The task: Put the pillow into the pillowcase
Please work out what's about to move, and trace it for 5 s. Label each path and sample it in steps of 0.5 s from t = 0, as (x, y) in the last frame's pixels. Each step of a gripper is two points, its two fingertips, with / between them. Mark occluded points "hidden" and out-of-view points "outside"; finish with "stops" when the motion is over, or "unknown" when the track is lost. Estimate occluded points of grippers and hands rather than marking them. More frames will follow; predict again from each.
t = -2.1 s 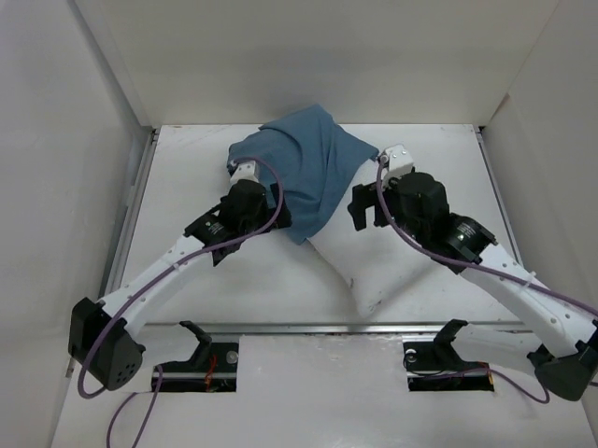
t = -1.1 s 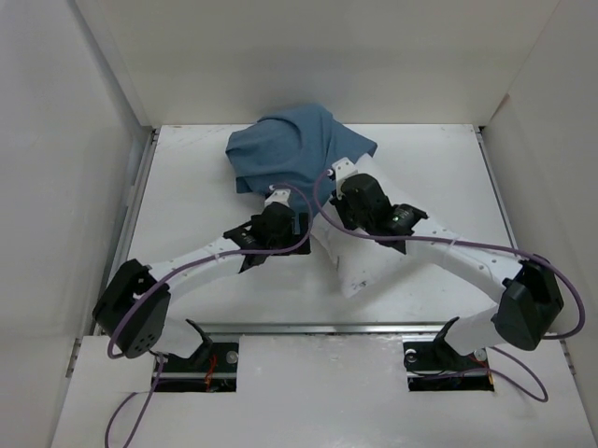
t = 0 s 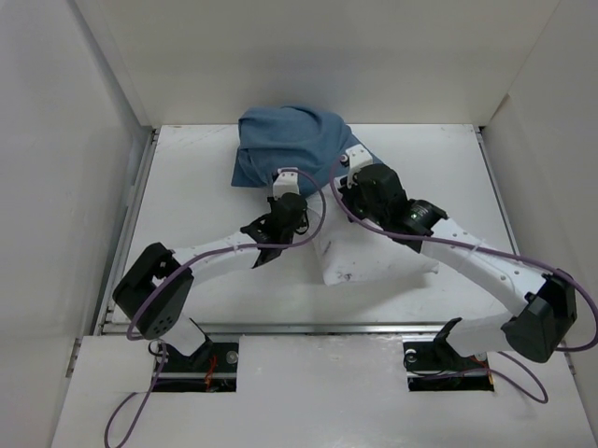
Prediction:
white pillow: (335, 198) (280, 184) (291, 179) (314, 172) (305, 172) (306, 177) (305, 195) (308, 201) (307, 210) stops
blue pillowcase: (297, 151) (229, 163) (224, 182) (267, 153) (259, 153) (256, 138) (251, 150) (252, 153) (252, 158) (252, 158) (256, 154)
robot's left gripper: (294, 206)/(295, 206) (302, 206)/(304, 207) (324, 214)/(326, 215) (339, 205)/(341, 206) (325, 218)/(326, 219) (305, 210)/(338, 220) (290, 196)/(326, 192) (313, 183)/(345, 177) (305, 191)/(334, 188) (301, 176)/(331, 179) (284, 202)/(316, 204)
robot's right gripper: (341, 200)/(341, 200) (320, 170)/(320, 170) (324, 142)/(324, 142) (372, 143)/(372, 143) (370, 147)/(370, 147) (320, 168)/(334, 165) (313, 191)/(338, 180) (334, 191)/(357, 187) (319, 215)/(339, 207) (336, 195)/(365, 191) (344, 185)/(369, 186)

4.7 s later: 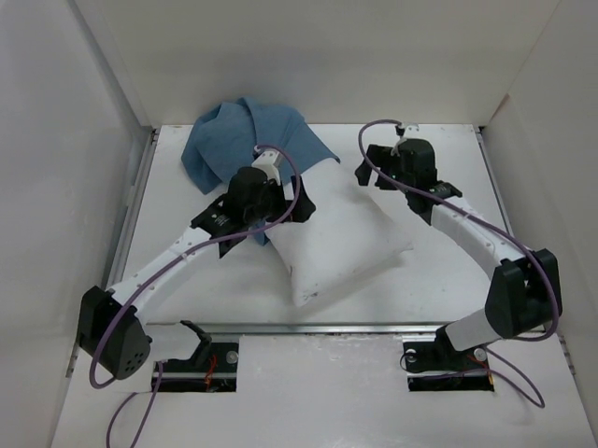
white pillow: (306, 211) (300, 205) (289, 209) (287, 208) (292, 203) (297, 199) (299, 196) (303, 189) (325, 171) (336, 197) (277, 178)
blue pillowcase: (252, 157) (260, 151) (315, 146) (326, 147) (325, 145) (325, 141) (324, 139) (333, 146) (383, 190) (392, 219) (347, 182)
robot's left gripper: (283, 204)/(315, 206) (284, 203)/(314, 202) (267, 183)/(299, 183) (284, 199)/(319, 209) (300, 214)/(316, 221) (306, 202)/(309, 202) (305, 195)/(308, 196) (310, 182)/(314, 182) (327, 154)/(330, 154) (315, 157)/(318, 157) (290, 141)/(294, 141)
robot's right gripper: (355, 172)/(382, 174) (331, 209)/(350, 206) (293, 252)/(306, 238) (369, 186)/(397, 186) (365, 210)/(392, 211) (353, 216)/(378, 215) (345, 187)/(367, 188) (342, 186)/(342, 186) (311, 213)/(311, 213) (317, 167)/(317, 167) (288, 174)/(288, 174)

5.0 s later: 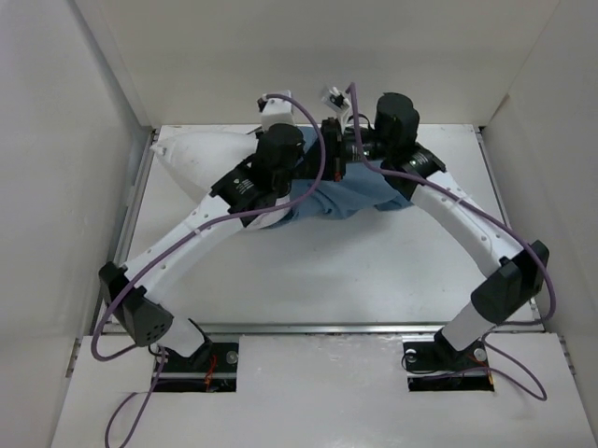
white pillow: (275, 177) (337, 197) (348, 223) (349, 227) (348, 219) (348, 212) (346, 206) (342, 201) (356, 185) (371, 167) (368, 165)
blue pillowcase: (346, 181) (394, 200) (402, 223) (399, 231) (393, 219) (386, 186) (380, 165) (378, 162) (384, 165) (390, 169) (389, 172)
robot's left gripper: (290, 141)/(294, 141) (302, 165)/(332, 163) (257, 187)/(296, 180) (252, 190)/(287, 180) (285, 193)/(287, 193) (307, 221)/(316, 223) (256, 195)/(291, 191) (222, 210)/(254, 194) (229, 214)/(259, 200) (295, 212)/(322, 210) (323, 206)/(345, 202)
robot's right gripper: (288, 174)/(288, 174) (312, 184)/(312, 183) (322, 229)/(326, 215) (355, 198)/(382, 197) (343, 178)/(367, 180) (299, 163)/(319, 157) (316, 185)/(345, 169) (297, 229)/(318, 214) (337, 168)/(337, 168) (362, 125)/(362, 125) (363, 121)/(363, 121)

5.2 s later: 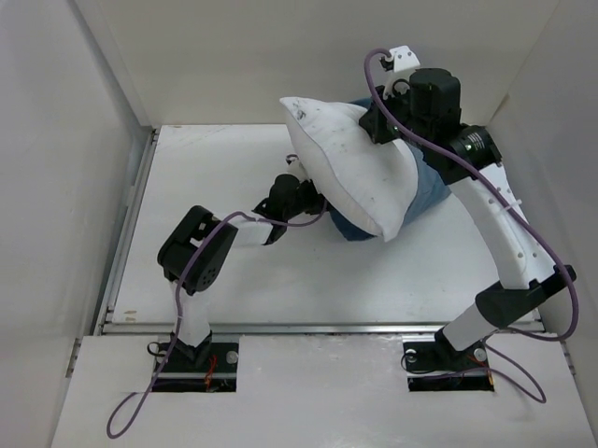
white pillow: (368, 164) (355, 177) (335, 161) (314, 170) (291, 184) (286, 187) (286, 187) (286, 189) (284, 124) (298, 95) (310, 109)
blue pillowcase: (389, 174) (392, 170) (342, 179) (330, 171) (320, 164) (319, 162) (320, 162) (320, 159) (306, 138) (305, 166) (306, 185)
robot's left gripper: (330, 199)/(349, 196) (320, 189)/(321, 188) (276, 192)/(278, 192) (253, 193)/(255, 192) (233, 204)/(234, 203) (234, 203)/(235, 202) (234, 203)/(235, 203) (231, 205)/(232, 204) (232, 116)/(234, 115) (195, 14)/(197, 14) (238, 58)/(240, 58)
robot's right gripper: (361, 118)/(361, 118) (350, 147)/(350, 147) (370, 123)/(370, 123) (292, 155)/(303, 147) (320, 135)/(354, 120) (309, 169)/(337, 156) (305, 176)/(332, 161) (344, 158)/(361, 157) (333, 106)/(333, 106) (397, 33)/(397, 33) (363, 77)/(363, 77)

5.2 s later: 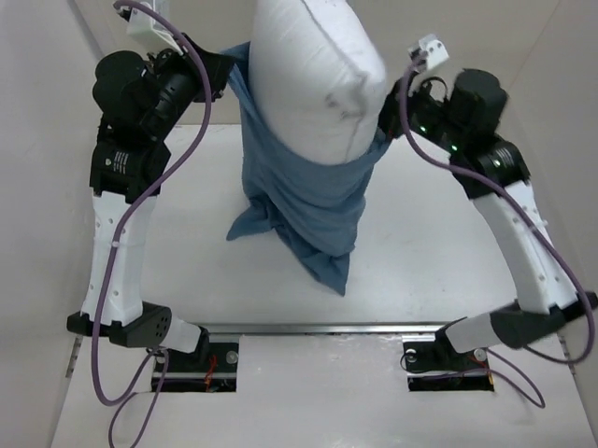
white pillow: (312, 114) (346, 155) (332, 122) (340, 98) (349, 87) (336, 152) (358, 182) (377, 171) (395, 162) (398, 162) (400, 164)
blue pillowcase: (305, 183) (370, 215) (317, 193) (326, 151) (348, 117) (364, 156) (387, 167) (395, 163) (405, 157) (407, 156) (411, 157)
robot's left gripper: (228, 55)/(230, 55) (272, 117)/(274, 117) (267, 73)/(269, 73) (215, 35)/(217, 35) (249, 27)/(250, 27) (249, 211)/(273, 198) (268, 230)/(292, 226) (322, 220)/(328, 219) (333, 210)/(338, 210) stops
robot's right gripper: (364, 103)/(364, 103) (360, 80)/(360, 80) (381, 35)/(381, 35) (390, 56)/(390, 56) outside (300, 162)/(300, 162) (302, 182)/(302, 182) (299, 208)/(299, 208) (304, 217)/(319, 206) (369, 217)/(394, 217) (367, 232)/(384, 233)

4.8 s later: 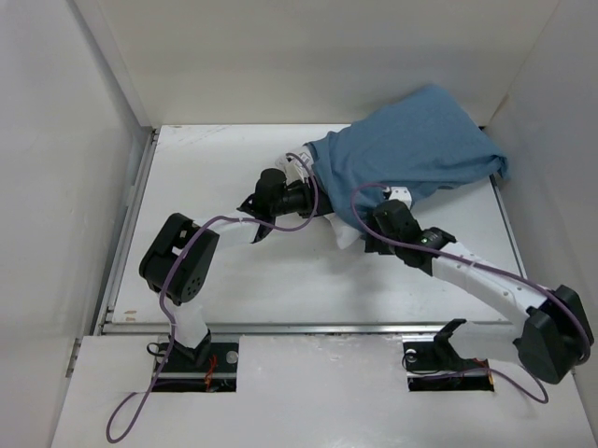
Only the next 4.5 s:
white pillow: (398, 162) (405, 167) (411, 171) (417, 175) (419, 176) (422, 177) (401, 177) (395, 177) stops
blue pillowcase: (407, 154) (416, 161) (424, 168) (432, 174) (429, 177) (426, 181) (405, 178) (398, 177) stops
robot's left gripper: (336, 206)/(341, 206) (336, 207)/(341, 206) (337, 205)/(342, 205) (286, 209)/(311, 205) (277, 154)/(304, 147) (330, 172)/(333, 172) (327, 218)/(329, 218) (263, 217)/(293, 214) (222, 237)/(247, 218) (228, 235)/(253, 220)
robot's right gripper: (367, 240)/(386, 241) (368, 232)/(368, 232) (316, 264)/(317, 263) (323, 237)/(350, 218) (364, 184)/(397, 192) (376, 179)/(406, 191) (351, 191)/(382, 189) (328, 201)/(360, 187) (291, 246)/(312, 223) (321, 219)/(321, 219)

